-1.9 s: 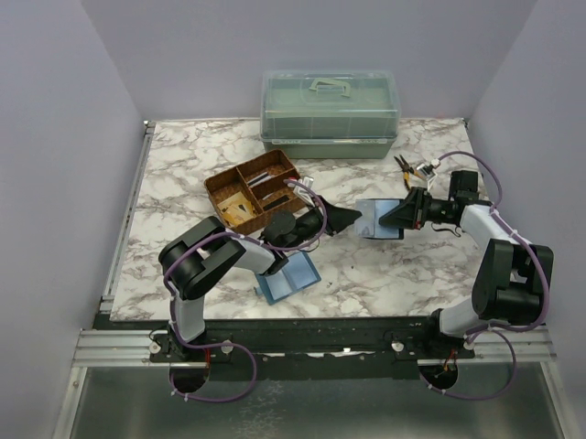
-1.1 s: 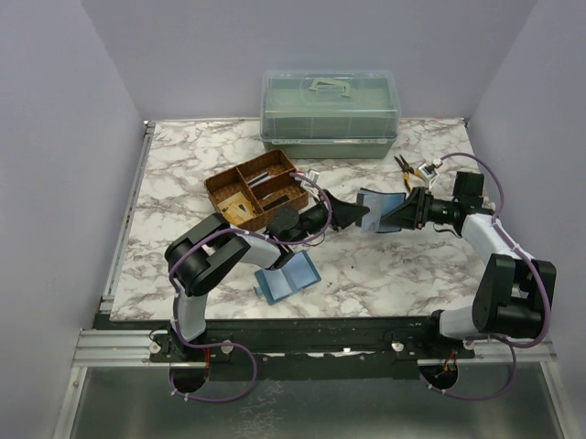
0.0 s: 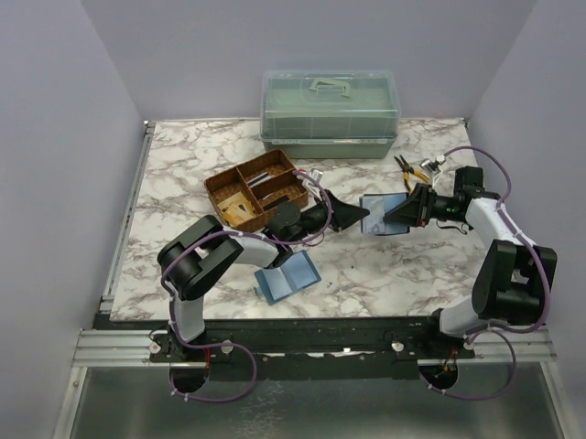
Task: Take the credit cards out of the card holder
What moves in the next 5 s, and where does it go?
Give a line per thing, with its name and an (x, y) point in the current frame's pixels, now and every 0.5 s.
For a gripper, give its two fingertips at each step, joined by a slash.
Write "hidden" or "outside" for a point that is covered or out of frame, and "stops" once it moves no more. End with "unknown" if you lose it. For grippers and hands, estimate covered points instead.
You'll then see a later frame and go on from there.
black card holder with blue sleeves: (385, 214) (383, 221) (378, 228) (373, 226) (371, 221) (369, 229) (366, 236) (364, 243) stops
pale credit card with black stripe: (373, 214) (368, 219) (363, 225) (361, 223) (360, 220) (357, 227) (354, 234) (351, 241) stops
robot's left gripper: (368, 211)/(368, 211) (369, 210)/(369, 210) (358, 219)/(358, 219) (352, 219)/(352, 219) (355, 215)/(355, 215) (359, 216)/(359, 216) (348, 219)/(348, 219) (359, 230)/(359, 230) (358, 233)/(358, 233) (358, 233)/(358, 233) (361, 237)/(367, 235)
robot's right gripper: (383, 217)/(382, 216) (385, 217)/(385, 217) (386, 218)/(386, 218) (380, 224)/(380, 223) (365, 228)/(367, 224) (367, 229)/(367, 221) (367, 229)/(367, 221) (367, 227)/(368, 222) (368, 227)/(373, 226) (367, 230)/(374, 234) (371, 228)/(378, 234)

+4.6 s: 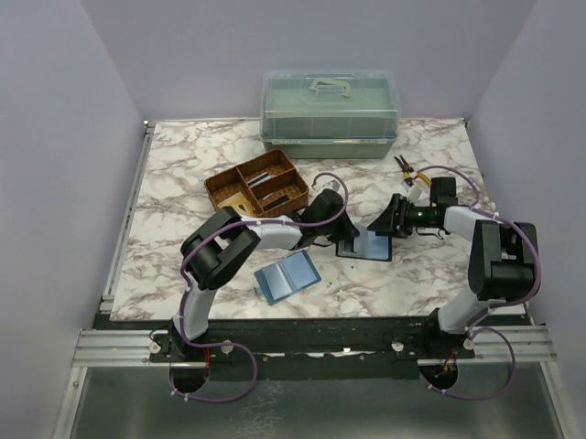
black card holder with blue sleeves: (363, 245) (363, 245) (363, 245) (363, 245) (363, 245) (366, 241) (368, 237) (371, 232) stops
pale credit card with black stripe: (353, 241) (353, 243) (353, 244) (353, 244) (353, 244) (356, 241) (359, 238) (361, 233) stops
robot's left gripper: (357, 234)/(358, 234) (361, 239)/(367, 237) (365, 242)/(372, 240) (371, 241)/(378, 239) (371, 244)/(378, 241) (357, 234)/(368, 230) (355, 228)/(365, 222) (361, 231)/(369, 226) (366, 229)/(371, 227) stops

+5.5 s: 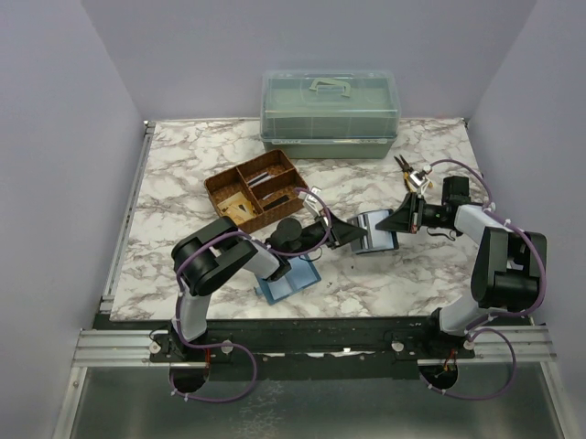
black card holder with blue sleeves: (374, 231) (375, 231) (375, 230) (376, 230) (378, 231) (379, 231) (377, 233) (376, 235) (387, 230) (382, 234) (383, 232)
pale credit card with black stripe: (361, 232) (361, 232) (361, 231) (362, 231) (364, 231) (364, 231) (362, 233) (359, 235) (357, 228) (346, 219) (307, 177)
robot's left gripper: (365, 230)/(365, 230) (356, 229)/(356, 229) (359, 226)/(362, 225) (363, 226)/(366, 224) (367, 226)/(373, 223) (368, 228)/(372, 224) (369, 228)/(369, 228) (364, 229)/(364, 229) (350, 227)/(350, 227) (341, 218)/(341, 218) (303, 175)/(303, 175)

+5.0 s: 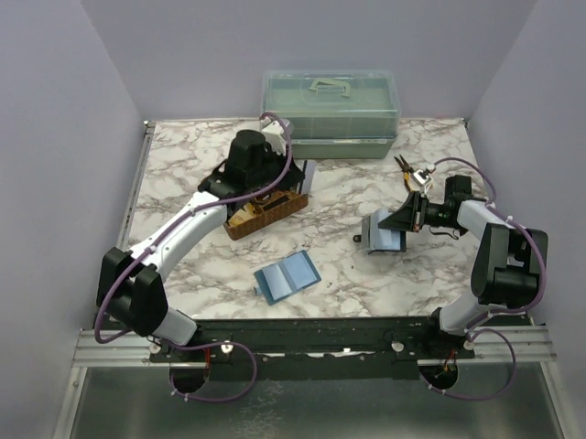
black card holder with blue sleeves: (383, 232) (383, 229) (382, 233) (382, 233) (382, 233) (383, 232) (376, 237) (360, 247) stops
pale credit card with black stripe: (307, 177) hidden (254, 162) (260, 170) (260, 177) stops
robot's left gripper: (304, 176)/(304, 176) (257, 161)/(257, 161) (252, 158)/(252, 158) (262, 167)/(262, 167) (261, 174)/(267, 180) (247, 151)/(272, 162) (300, 216)/(317, 220) (312, 241)/(329, 236) (339, 237)/(352, 230) (350, 244)/(361, 236) (347, 245)/(359, 237)
robot's right gripper: (379, 223)/(379, 223) (379, 221)/(379, 221) (379, 224)/(379, 224) (378, 224)/(378, 224) (378, 224)/(378, 224) (379, 223)/(379, 223) (365, 229)/(365, 229) (358, 238)/(358, 238) (371, 242)/(371, 242) (365, 241)/(368, 240) (374, 239)/(375, 238)

